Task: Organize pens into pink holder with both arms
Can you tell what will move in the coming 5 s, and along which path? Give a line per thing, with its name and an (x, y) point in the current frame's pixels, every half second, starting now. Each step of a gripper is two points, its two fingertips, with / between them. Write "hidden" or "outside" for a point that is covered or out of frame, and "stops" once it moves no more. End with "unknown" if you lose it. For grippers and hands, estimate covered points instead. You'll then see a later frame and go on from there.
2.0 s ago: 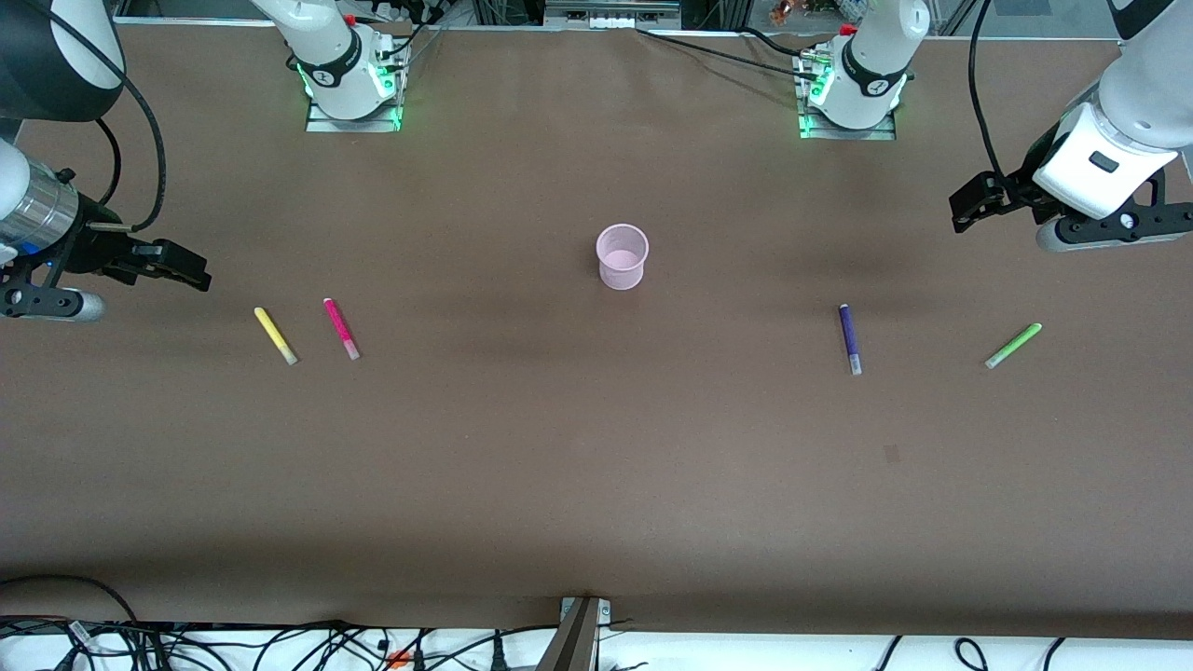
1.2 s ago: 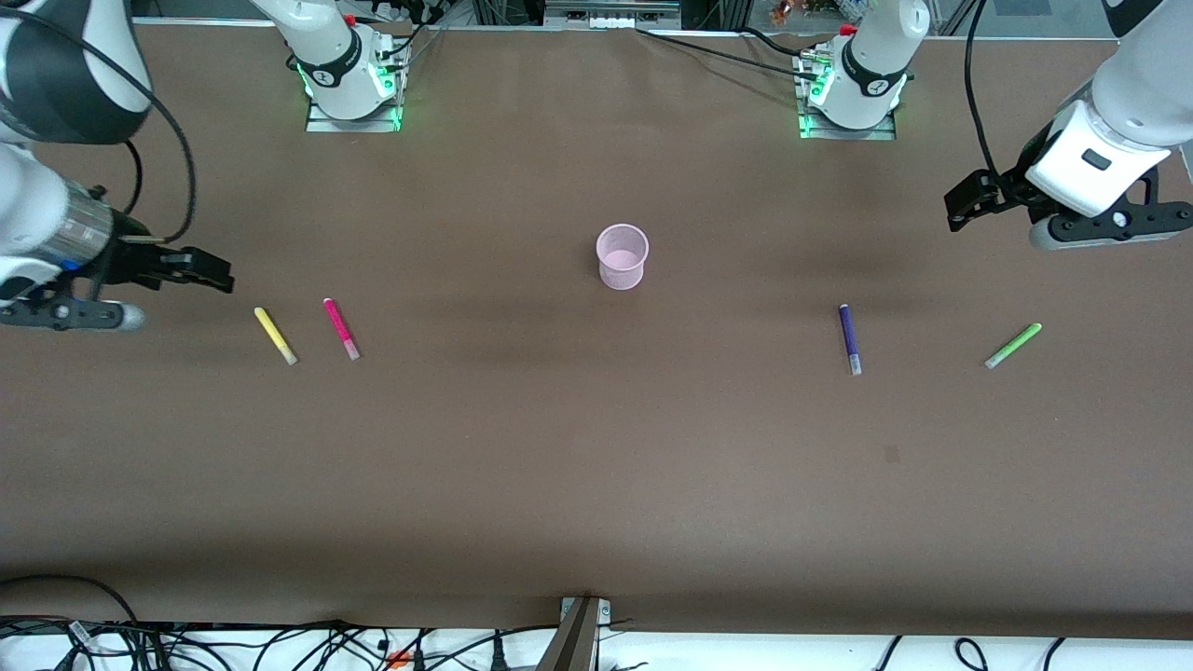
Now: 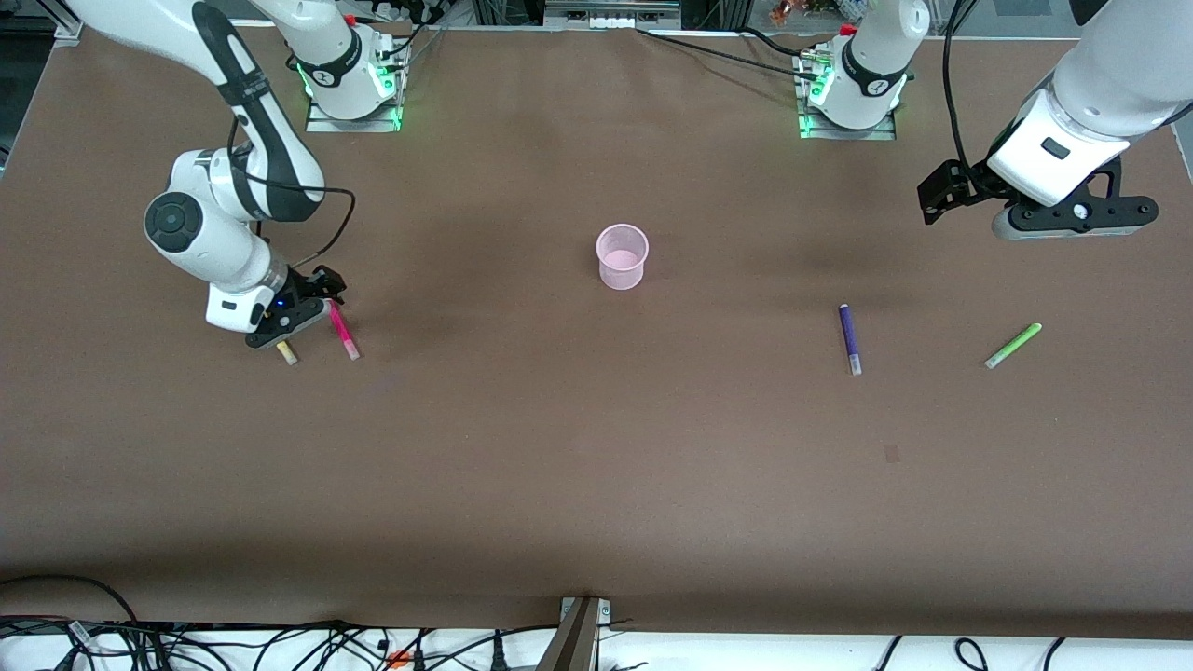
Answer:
pink pen: (341, 328) (341, 328) (341, 328) (341, 328) (339, 339) (356, 356) (417, 350) (545, 307) (560, 239) (578, 213) (589, 225)
robot's left gripper: (929, 216)/(1003, 213) (927, 215)/(1001, 212) (925, 213)/(1000, 210) (927, 213)/(1002, 210) (931, 214)/(1006, 210) (935, 214)/(1009, 209) (932, 216)/(1007, 212) (943, 223)/(1017, 217) (944, 226)/(1015, 221) (892, 285)/(949, 281) (843, 302)/(890, 300)
robot's right gripper: (291, 328)/(335, 304) (287, 342)/(330, 317) (310, 336)/(351, 315) (322, 333)/(348, 320) (331, 336)/(338, 332) (338, 353)/(347, 347) (404, 347)/(412, 339) (538, 313)/(543, 305) (550, 228)/(553, 220) (579, 211)/(581, 204) (585, 228)/(588, 221)

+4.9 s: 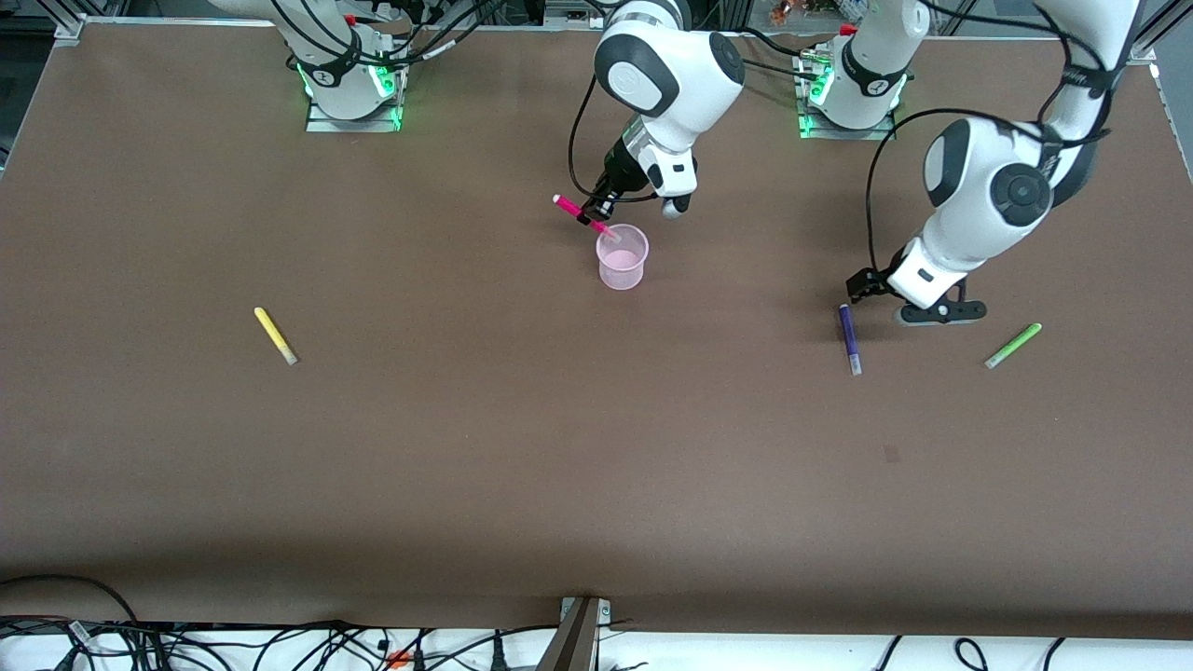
pink pen: (587, 220) (594, 238) (617, 249) stops
purple pen: (850, 339) (850, 339) (850, 339) (848, 339) (850, 337) (828, 324) (759, 304) (706, 275) (669, 250) (640, 251) (615, 250)
robot's left gripper: (853, 298)/(902, 296) (822, 312)/(865, 310) (821, 318)/(859, 316) (833, 321)/(846, 321) (839, 317)/(848, 317) (828, 301)/(838, 301) (752, 285)/(761, 282) (689, 262)/(698, 257) (656, 225)/(665, 219) (625, 228)/(633, 221) (602, 231)/(609, 223)
robot's right gripper: (583, 221)/(585, 215) (594, 243)/(597, 237) (595, 243)/(605, 223) (551, 245)/(582, 217) (256, 254)/(343, 241) (103, 235)/(194, 236) (86, 288)/(166, 294) (63, 298)/(138, 306) (38, 262)/(120, 270) (43, 303)/(123, 311) (81, 341)/(154, 349)

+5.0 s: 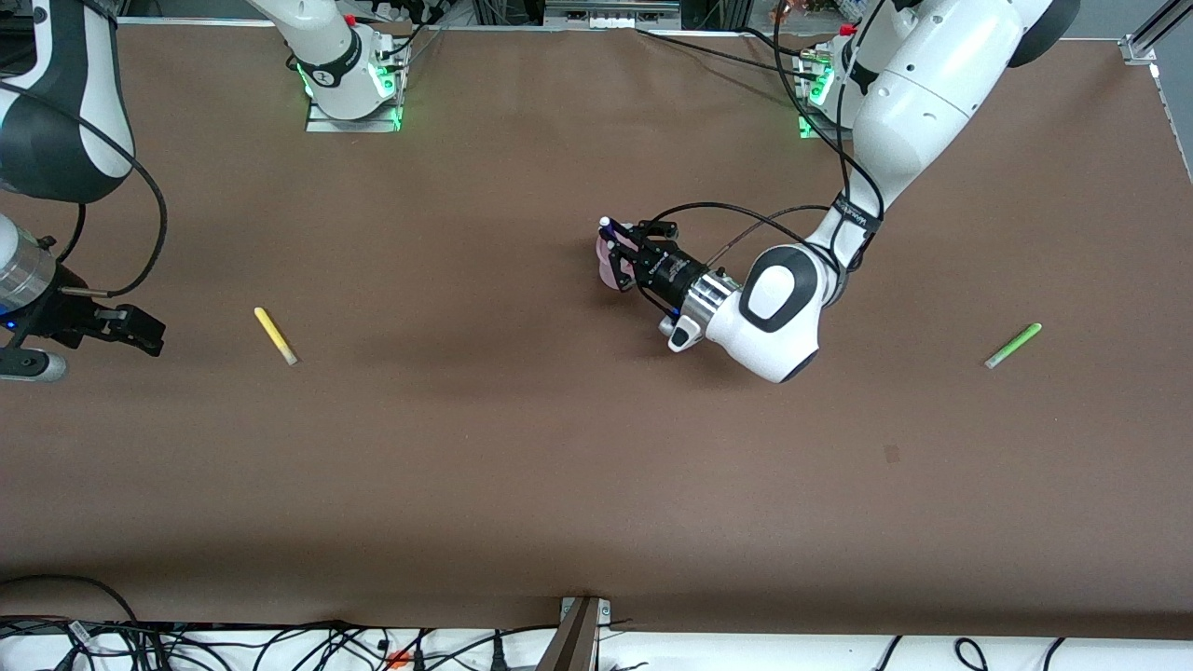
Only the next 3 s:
robot's left gripper: (602, 231)/(609, 223) (606, 226)/(614, 219) (601, 245)/(625, 221) (651, 263)/(691, 229) (763, 255)/(815, 228) (897, 215)/(967, 207) (969, 203)/(1041, 198)
robot's right gripper: (81, 341)/(155, 349) (76, 343)/(149, 352) (75, 343)/(148, 352) (70, 338)/(138, 354) (63, 266)/(132, 282) (72, 256)/(140, 271) (61, 219)/(130, 234)

